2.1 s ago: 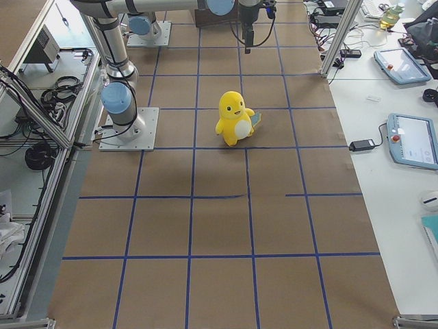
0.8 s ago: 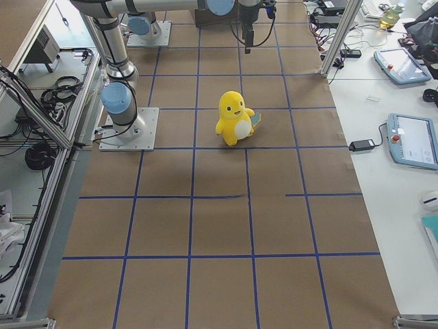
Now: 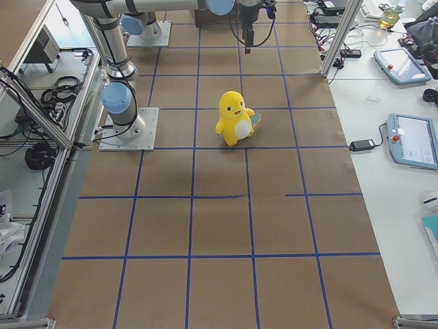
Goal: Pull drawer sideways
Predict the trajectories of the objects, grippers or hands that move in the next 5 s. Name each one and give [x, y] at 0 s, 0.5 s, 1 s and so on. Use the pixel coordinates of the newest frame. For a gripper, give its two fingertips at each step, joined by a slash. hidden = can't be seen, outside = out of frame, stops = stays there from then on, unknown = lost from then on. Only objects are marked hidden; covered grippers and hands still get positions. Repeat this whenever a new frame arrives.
robot's left gripper: [227, 0]/[234, 13] [226, 0]/[230, 16] outside/[229, 13] outside/[226, 9] outside/[228, 7] outside/[227, 9] outside/[227, 6] outside/[227, 5] outside/[227, 3] stops

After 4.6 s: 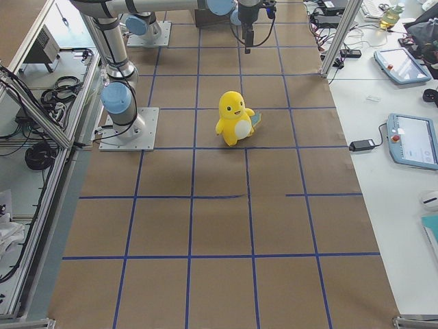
robot's left gripper: outside/[227, 1] outside/[227, 0] outside outside/[229, 0] outside/[229, 1] outside/[230, 3] [231, 1]/[231, 4] [232, 3]/[231, 6] stops

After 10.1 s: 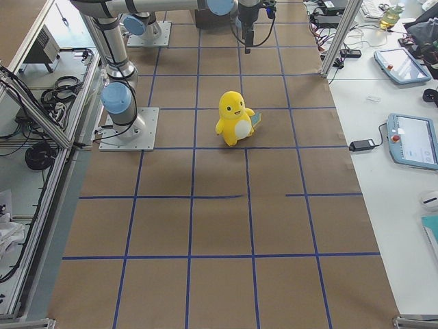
robot's left gripper: [233, 0]/[232, 4] [233, 0]/[232, 4] [233, 0]/[232, 4] [234, 1]/[233, 5] [234, 3]/[233, 7] [234, 4]/[233, 8] [234, 6]/[233, 10] [235, 4]/[233, 11] [237, 0]/[235, 16] outside/[237, 13] outside

